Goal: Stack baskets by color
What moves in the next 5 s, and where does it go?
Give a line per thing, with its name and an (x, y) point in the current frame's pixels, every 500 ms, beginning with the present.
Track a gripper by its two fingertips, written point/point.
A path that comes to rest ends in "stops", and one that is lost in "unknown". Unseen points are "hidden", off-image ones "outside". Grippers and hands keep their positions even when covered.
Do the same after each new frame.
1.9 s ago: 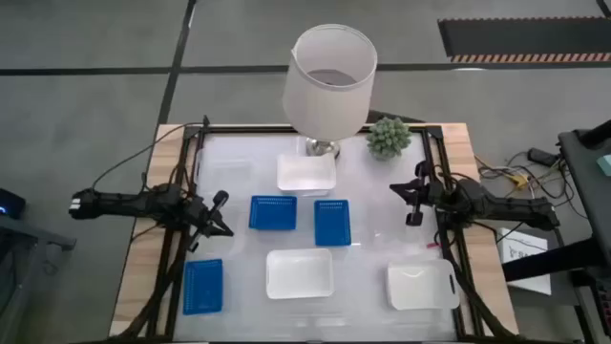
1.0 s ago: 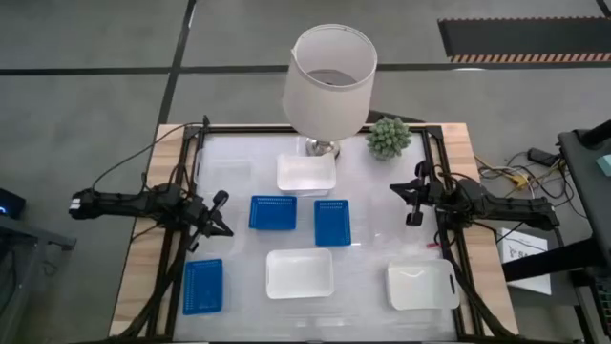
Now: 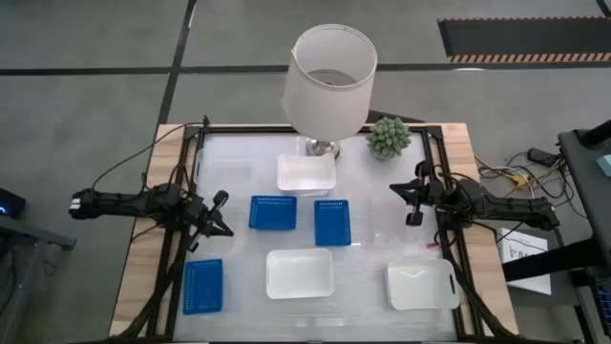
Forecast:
robot's left gripper: (233, 235)/(233, 235) (228, 229)/(228, 229) (195, 215)/(195, 215) (187, 206)/(187, 206) (217, 196)/(217, 196) (267, 214)/(267, 214) (289, 243)/(289, 243) stops
robot's right gripper: (385, 189)/(385, 189) (385, 189)/(385, 189) (385, 189)/(385, 189) (395, 185)/(395, 185) (393, 184)/(393, 184) (382, 191)/(382, 191) (374, 217)/(374, 217) (366, 266)/(366, 266) (392, 276)/(392, 276) (390, 292)/(397, 287) (381, 294)/(393, 286)

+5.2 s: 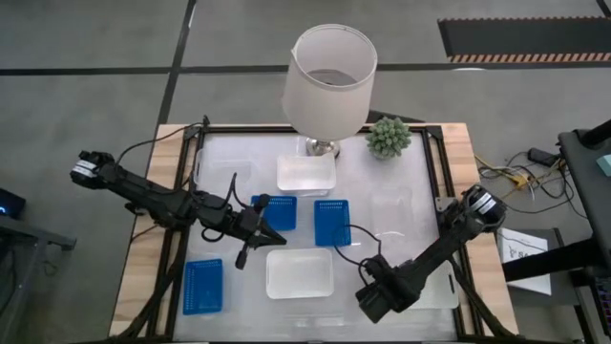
white basket with handles: (422, 285) (414, 275) (396, 281) (365, 283) (357, 281) (357, 281) (357, 280) (359, 274) (353, 250) (329, 203) (308, 170)
robot's left gripper: (286, 242)/(286, 242) (286, 242)/(286, 242) (286, 242)/(286, 242) (297, 272)/(294, 277) (331, 280)/(320, 295) (348, 281)/(338, 294) (341, 293)/(339, 295) (341, 293)/(341, 293) (337, 273)/(337, 273) (324, 223)/(324, 223) (312, 187)/(312, 187)
robot's right gripper: (380, 292)/(389, 287) (380, 298)/(380, 298) (384, 320)/(384, 320) (374, 320)/(374, 320) (372, 317)/(372, 317) (372, 317)/(372, 317) (370, 316)/(370, 316) (367, 320)/(365, 309) (375, 299)/(373, 283) (384, 280)/(385, 270) (357, 267)/(357, 264)

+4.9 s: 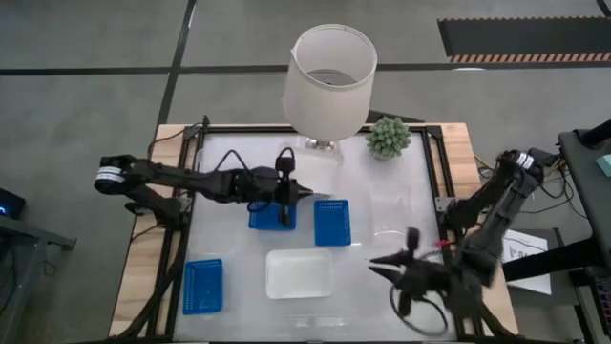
robot's left gripper: (313, 191)/(313, 191) (313, 178)/(313, 178) (313, 178)/(313, 178) (313, 178)/(313, 178) (313, 178)/(313, 178) (313, 178)/(313, 178) (313, 175)/(313, 180) (307, 180)/(308, 187) (287, 192)/(288, 198) (270, 178)/(271, 185) (257, 164)/(260, 170)
robot's right gripper: (367, 265)/(367, 261) (358, 244)/(358, 243) (378, 229)/(378, 229) (384, 226)/(384, 225) (384, 226)/(384, 225) (384, 226)/(384, 226) (384, 226)/(384, 226) (379, 217)/(379, 216) (344, 201)/(344, 201) (315, 185)/(315, 182) (303, 186)/(304, 173)

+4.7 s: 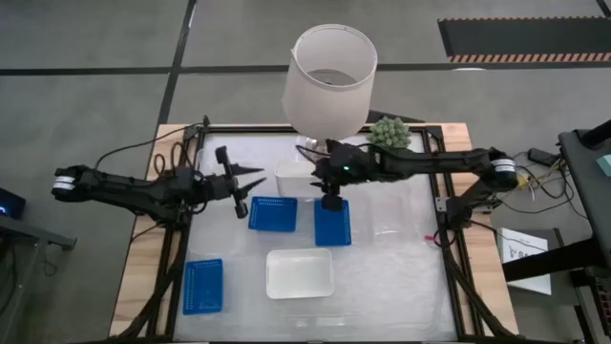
robot's left gripper: (263, 169)/(265, 176) (257, 166)/(260, 172) (250, 159)/(253, 165) (250, 159)/(254, 165) (252, 159)/(255, 166) (252, 160)/(256, 166) (253, 160)/(257, 167) (268, 173)/(270, 179) (284, 196)/(285, 202) (292, 217)/(292, 223) (289, 221)/(289, 227)
robot's right gripper: (310, 184)/(310, 176) (303, 182)/(304, 170) (305, 183)/(305, 174) (305, 182)/(305, 182) (304, 185)/(304, 185) (304, 186)/(304, 186) (304, 188)/(304, 183) (321, 198)/(321, 196) (339, 209)/(339, 209) (350, 219)/(350, 219) (351, 225)/(352, 218)

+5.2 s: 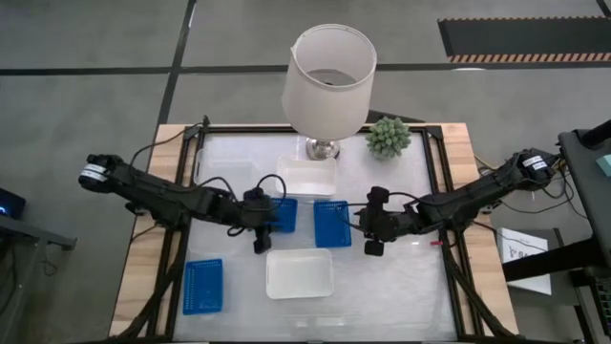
blue perforated basket: (273, 214) (273, 214) (273, 214) (273, 214) (273, 214) (273, 214) (273, 215) (274, 214) (280, 211) (276, 243) (227, 285)
robot's left gripper: (282, 221)/(282, 226) (252, 217)/(255, 222) (250, 234)/(252, 239) (263, 241)/(263, 247) (269, 224)/(269, 230) (276, 225)/(275, 236) (275, 225)/(274, 232) (273, 228)/(273, 229) (276, 225)/(276, 225) (283, 245)/(283, 245) (239, 289)/(239, 289)

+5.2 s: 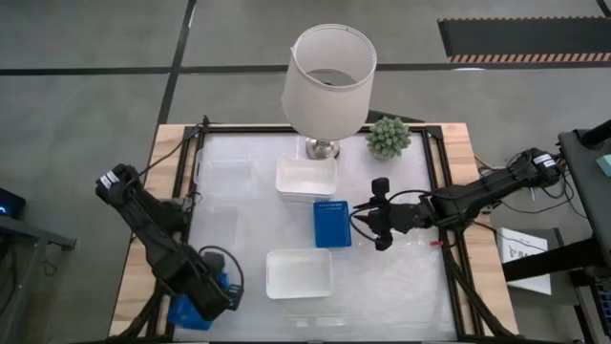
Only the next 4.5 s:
blue perforated basket: (199, 299) (200, 294) (201, 290) stops
robot's left gripper: (215, 303)/(215, 303) (201, 298)/(201, 298) (204, 288)/(207, 288) (201, 288)/(211, 290) (207, 285)/(210, 286) (214, 285)/(214, 285) (243, 258)/(244, 258) (233, 217)/(233, 217) (230, 210)/(230, 211) (240, 212)/(247, 218)
robot's right gripper: (353, 216)/(353, 209) (352, 216)/(352, 209) (352, 216)/(352, 209) (353, 216)/(352, 209) (353, 216)/(352, 209) (353, 216)/(352, 209) (351, 216)/(351, 211) (349, 215)/(349, 212) (339, 198)/(341, 189) (339, 191)/(341, 182)

